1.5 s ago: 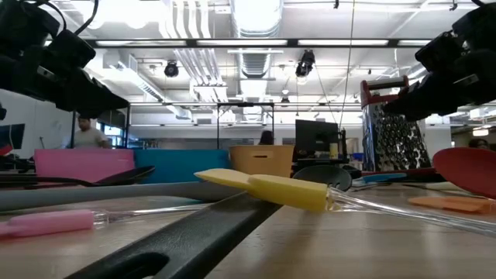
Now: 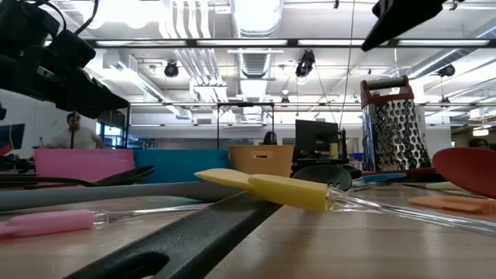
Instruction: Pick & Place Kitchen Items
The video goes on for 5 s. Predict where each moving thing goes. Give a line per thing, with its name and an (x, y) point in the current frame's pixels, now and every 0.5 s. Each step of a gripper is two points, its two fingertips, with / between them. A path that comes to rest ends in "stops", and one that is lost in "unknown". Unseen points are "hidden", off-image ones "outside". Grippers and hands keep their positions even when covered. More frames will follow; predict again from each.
blue spatula with clear handle: (370, 180) (370, 180) (370, 180) (370, 180) (370, 180) (372, 179) (372, 179) (334, 139) (287, 88) (251, 83) (222, 109)
robot's right gripper: (364, 53)/(364, 53) (385, 89)/(382, 90) (372, 131)/(363, 128) (355, 149)/(353, 151) (349, 164)/(350, 165) (351, 183)/(353, 183) (346, 189)/(347, 188) (337, 166)/(337, 166) (283, 76)/(283, 76) (212, 83)/(212, 83) (192, 124)/(192, 124)

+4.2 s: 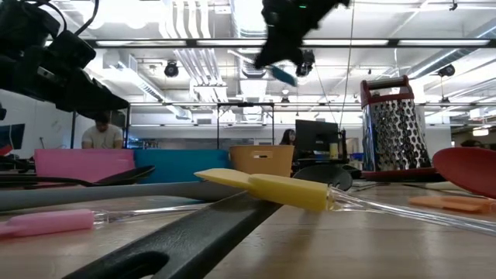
blue spatula with clear handle: (268, 68) (239, 94) (210, 119) (202, 144) hidden hidden hidden hidden hidden hidden hidden
robot's right gripper: (251, 65)/(251, 65) (199, 105)/(199, 106) (193, 128)/(193, 128) (200, 145)/(200, 145) (195, 147)/(200, 150) (190, 116)/(201, 126) (260, 52)/(266, 56) outside (479, 33)/(482, 40) outside outside

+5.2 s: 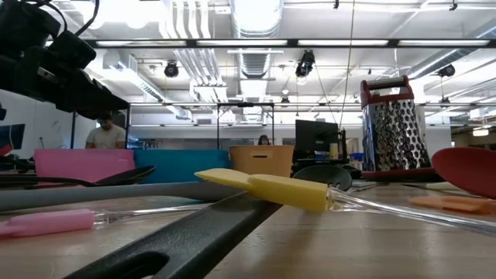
red serving spoon: (470, 172) (450, 167) (426, 125) (401, 74) (376, 23) (248, 15) (223, 16) (223, 19) (224, 21) (221, 17) (219, 19)
robot's left gripper: (124, 117)/(123, 117) (124, 117)/(123, 117) (124, 118)/(123, 117) (124, 118)/(123, 117) (134, 93)/(133, 92) (142, 38)/(134, 28) (184, 30)/(174, 20) (224, 30)/(216, 19) (221, 24)/(211, 12) (223, 3)/outside (232, 6)/outside

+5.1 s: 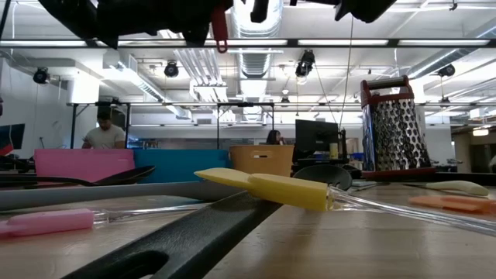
red serving spoon: (219, 20) (182, 12) (132, 11) (109, 43) (94, 83) (80, 119) (68, 134) (58, 142) (53, 145) stops
robot's left gripper: (228, 2)/outside (198, 2)/outside (132, 25)/(133, 23) (91, 52)/(93, 52) (63, 85)/(65, 86) (34, 114)/(35, 116) (38, 128)/(39, 130) (38, 138)/(39, 140) (36, 131)/(37, 135) (67, 111)/(74, 110) (109, 80)/(107, 68)
robot's right gripper: outside outside (229, 48)/(238, 59) (245, 67)/(253, 73) (247, 72)/(256, 77) (250, 79)/(259, 84) (255, 86)/(262, 89) stops

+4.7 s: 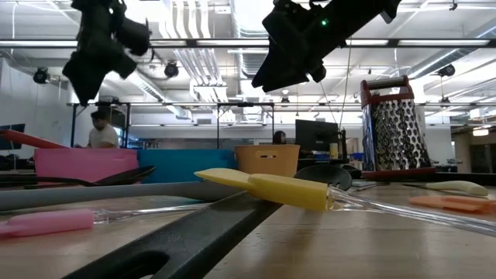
knife with brown handle: (81, 184) (81, 184) (81, 184) (81, 184) (81, 184) (81, 184) (81, 184) (80, 171) (120, 117) (176, 84) (201, 100)
robot's left gripper: (85, 101)/(92, 95) (111, 69)/(103, 57) (93, 82)/(75, 74) (67, 137)/(42, 138) (83, 149)/(67, 151) (85, 166)/(71, 169) (83, 183)/(68, 186) (76, 180)/(73, 180) (112, 118)/(110, 118) (186, 75)/(186, 74) (202, 110)/(202, 109)
robot's right gripper: (254, 86)/(263, 90) (255, 86)/(263, 90) (254, 86)/(264, 90) (254, 87)/(264, 91) (255, 87)/(264, 91) (255, 88)/(265, 93) (255, 89)/(266, 93) (256, 89)/(265, 93) (256, 89)/(265, 93) (258, 85)/(267, 89) (289, 58)/(296, 63)

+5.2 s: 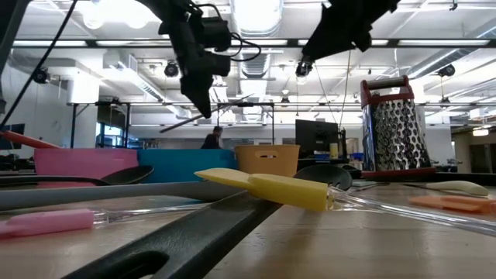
knife with brown handle: (206, 114) (231, 88) (257, 58) (268, 37) (279, 15) (282, 8) (283, 10) (298, 8) (305, 12) (311, 10) (309, 48)
robot's left gripper: (204, 115)/(205, 114) (216, 106)/(216, 105) (262, 51)/(262, 49) outside outside outside outside outside (189, 4)/outside (166, 13)/(166, 4) (160, 19)/(161, 12)
robot's right gripper: (304, 54)/(310, 59) (312, 46)/(316, 50) (334, 39)/(338, 40) outside/(340, 5) outside/(315, 3) outside/(285, 3) (270, 2)/(272, 4) outside (290, 10)/(292, 12) (297, 9)/(298, 11) (291, 55)/(293, 56)

